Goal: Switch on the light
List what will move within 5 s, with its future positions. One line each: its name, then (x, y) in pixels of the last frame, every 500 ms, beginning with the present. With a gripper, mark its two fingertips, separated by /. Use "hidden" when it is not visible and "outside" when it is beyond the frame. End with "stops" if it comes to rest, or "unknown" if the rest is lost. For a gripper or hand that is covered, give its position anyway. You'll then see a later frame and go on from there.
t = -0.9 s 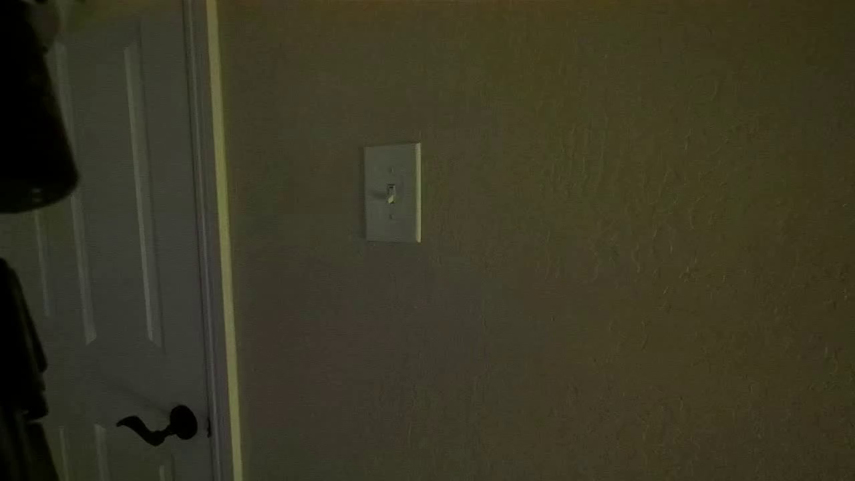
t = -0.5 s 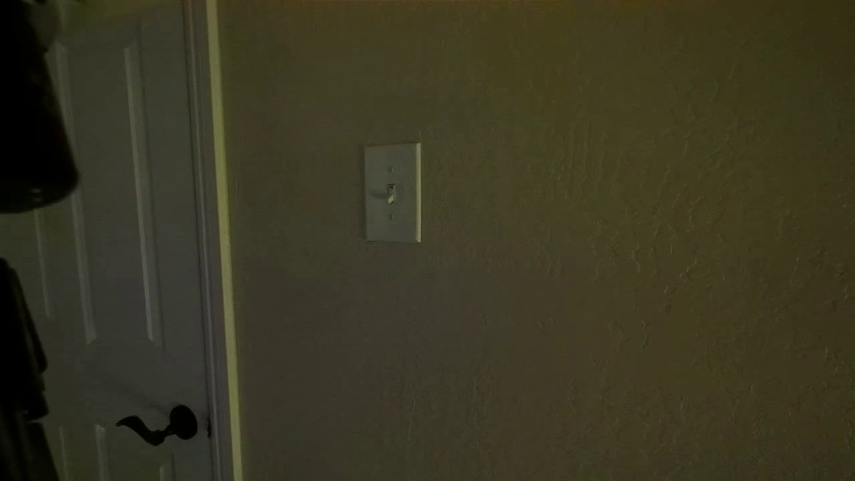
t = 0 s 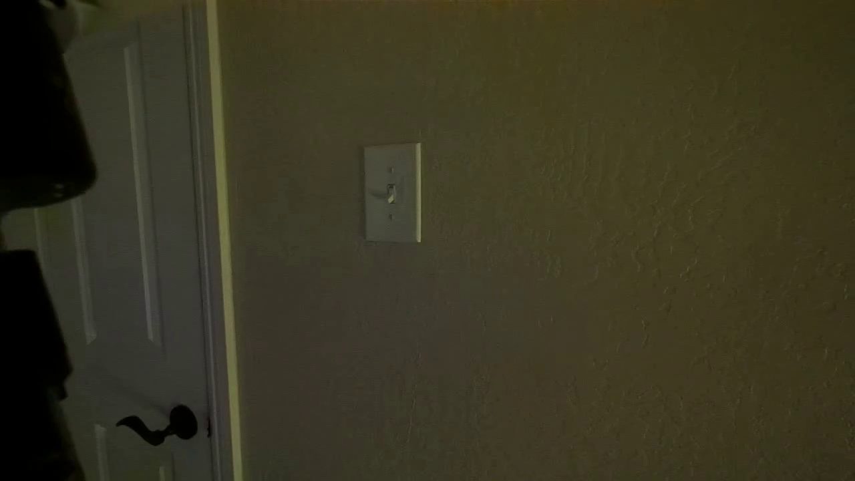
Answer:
gripper: outside (266, 376)/(200, 353) (351, 267)/(281, 264) (358, 264)/(288, 260) (352, 271)/(288, 262) (370, 251)/(335, 246) (377, 229)/(374, 229) (391, 220)/(386, 219) (391, 218)/(387, 218) (391, 210)/(387, 211) (391, 204)/(386, 204)

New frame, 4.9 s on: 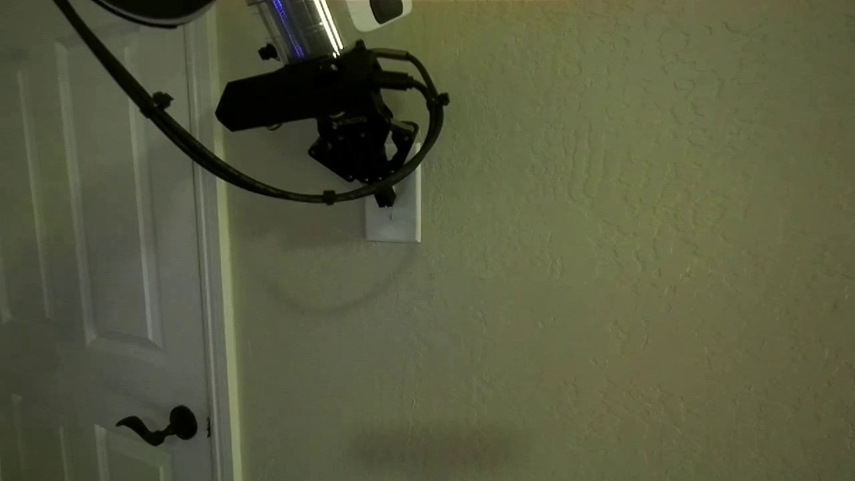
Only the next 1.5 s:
gripper: (391, 203)/(387, 204) (381, 243)/(376, 243) (337, 321)/(320, 318) (318, 350)/(263, 336)

